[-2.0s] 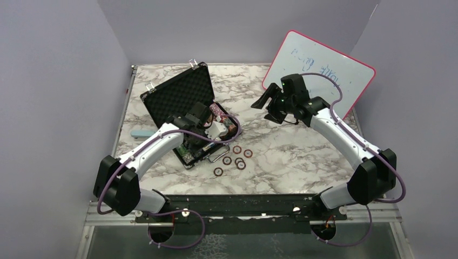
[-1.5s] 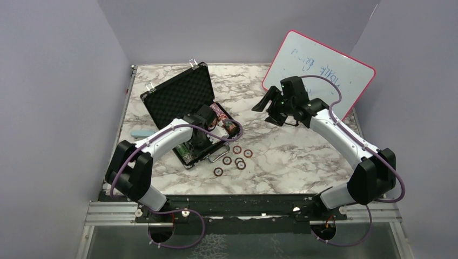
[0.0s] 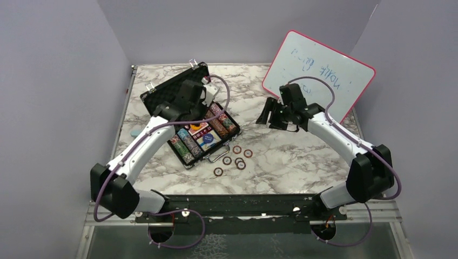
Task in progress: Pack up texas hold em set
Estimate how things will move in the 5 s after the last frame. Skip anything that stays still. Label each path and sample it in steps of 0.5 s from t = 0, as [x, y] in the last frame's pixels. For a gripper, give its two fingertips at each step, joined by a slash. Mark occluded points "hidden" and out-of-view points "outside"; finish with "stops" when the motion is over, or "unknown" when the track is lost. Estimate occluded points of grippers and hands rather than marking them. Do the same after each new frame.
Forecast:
robot's left gripper: [195, 114]/[200, 118] [181, 82]/[197, 84] [177, 81]/[195, 82] [176, 82]/[194, 83] [175, 82]/[194, 83] [174, 82]/[193, 83] [163, 75]/[183, 74] [158, 74]/[179, 72] stops
robot's right gripper: [257, 122]/[268, 126] [237, 160]/[251, 154] [236, 170]/[249, 162] [238, 167]/[245, 162] [235, 163]/[242, 159] [233, 163]/[243, 157] [217, 173]/[225, 163] [213, 175]/[220, 165] [215, 175]/[220, 167] stops

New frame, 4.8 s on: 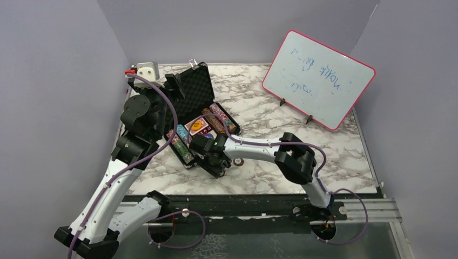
black poker chip: [220, 172] [220, 172] hidden hidden [238, 160] stops
black poker chip: hidden hidden hidden hidden [227, 160] [227, 160] [227, 160] [227, 160] [227, 159] [232, 158] [238, 158]
robot's right gripper: [217, 177]/[223, 168] [218, 175]/[222, 169] [225, 164]/[230, 158] [234, 160]/[240, 155] [234, 161]/[242, 155] [228, 162]/[237, 154] [222, 162]/[231, 155] [222, 162]/[228, 157] [223, 162]/[228, 157] [228, 156]/[235, 152] [235, 158]/[241, 154]

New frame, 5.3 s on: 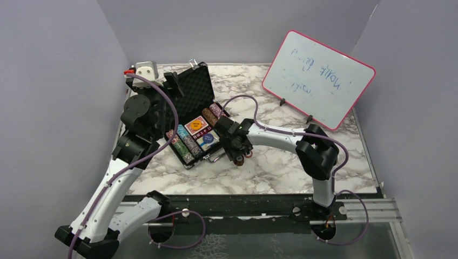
black poker chip: [239, 162] [239, 162] [239, 162] [239, 162] [240, 162] [241, 162] hidden hidden hidden hidden [236, 119]
black poker chip: [238, 160] [238, 160] [238, 160] [239, 160] [240, 161] [241, 161] hidden hidden hidden hidden [236, 118]
black poker chip: [239, 159] [239, 159] [239, 159] [239, 159] hidden hidden hidden hidden hidden hidden [237, 118]
robot's left gripper: [154, 74]/[175, 72] [154, 74]/[175, 72] [154, 75]/[176, 73] [154, 76]/[176, 73] [155, 76]/[176, 74] [155, 76]/[177, 74] [155, 76]/[177, 74] [156, 77]/[177, 74] [169, 96]/[188, 92] [207, 120]/[224, 120] [226, 126]/[236, 125]
robot's right gripper: [233, 158]/[244, 153] [232, 157]/[243, 152] [232, 159]/[241, 154] [233, 161]/[242, 155] [237, 161]/[243, 157] [235, 162]/[244, 157] [238, 163]/[246, 159] [239, 163]/[246, 159] [236, 144]/[244, 142] [239, 122]/[246, 125] [232, 116]/[237, 122]

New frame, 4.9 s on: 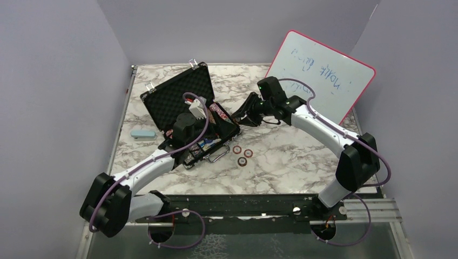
robot's left gripper: [223, 126]/[236, 125] [228, 123]/[235, 122] [229, 118]/[236, 117] [231, 117]/[233, 117] [230, 120]/[230, 120] [227, 129]/[227, 129] [227, 133]/[227, 133] [224, 133]/[225, 135] [223, 125]/[227, 129] [191, 84]/[212, 89] [188, 84]/[211, 88]
robot's right gripper: [233, 117]/[239, 122] [230, 115]/[235, 121] [228, 115]/[233, 121] [228, 116]/[232, 122] [232, 112]/[242, 122] [257, 118]/[268, 127] [259, 122]/[270, 130] [258, 123]/[270, 131] [257, 129]/[270, 134] [235, 160]/[250, 156] [237, 164]/[251, 160]

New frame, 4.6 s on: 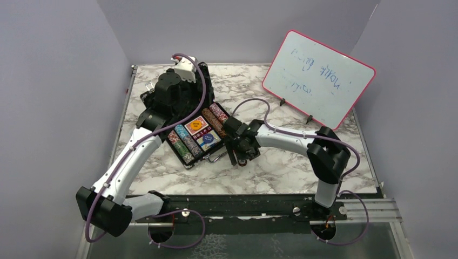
black poker chip: [242, 162] [242, 162] [242, 162] [242, 161] [242, 161] [244, 155] [249, 127] [249, 110] [244, 107] [241, 109] hidden
robot's left gripper: [190, 83]/[212, 87] [189, 84]/[211, 88] [187, 84]/[210, 88] [186, 86]/[209, 90] [186, 86]/[209, 90] [186, 88]/[208, 91] [207, 95]/[225, 99] [232, 109]/[243, 110] [240, 109]/[245, 108] [242, 108]/[242, 108] [234, 116]/[234, 116]
robot's right gripper: [235, 163]/[250, 159] [238, 164]/[252, 161] [239, 163]/[248, 160] [238, 163]/[249, 160] [240, 161]/[247, 159] [241, 156]/[248, 154] [249, 122]/[256, 124] [248, 105]/[254, 109] [242, 104]/[247, 109] [240, 105]/[246, 109] [255, 101]/[268, 109]

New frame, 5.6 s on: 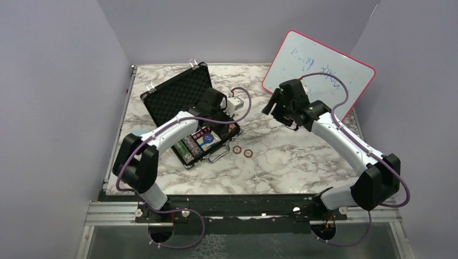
robot's left gripper: [228, 132]/[228, 132] [227, 134]/[227, 134] [224, 134]/[227, 137] [224, 112]/[230, 117] [207, 87]/[221, 91] [205, 87]/[219, 90] [205, 87]/[219, 90] [203, 87]/[218, 90] [201, 86]/[217, 89] [194, 83]/[212, 86] [193, 83]/[211, 85]
robot's right gripper: [264, 111]/[277, 118] [263, 112]/[276, 119] [263, 112]/[276, 120] [259, 119]/[272, 124] [233, 136]/[242, 135] [225, 133]/[229, 132] [227, 133]/[230, 132] [229, 135]/[238, 133] [232, 147]/[243, 143] stops

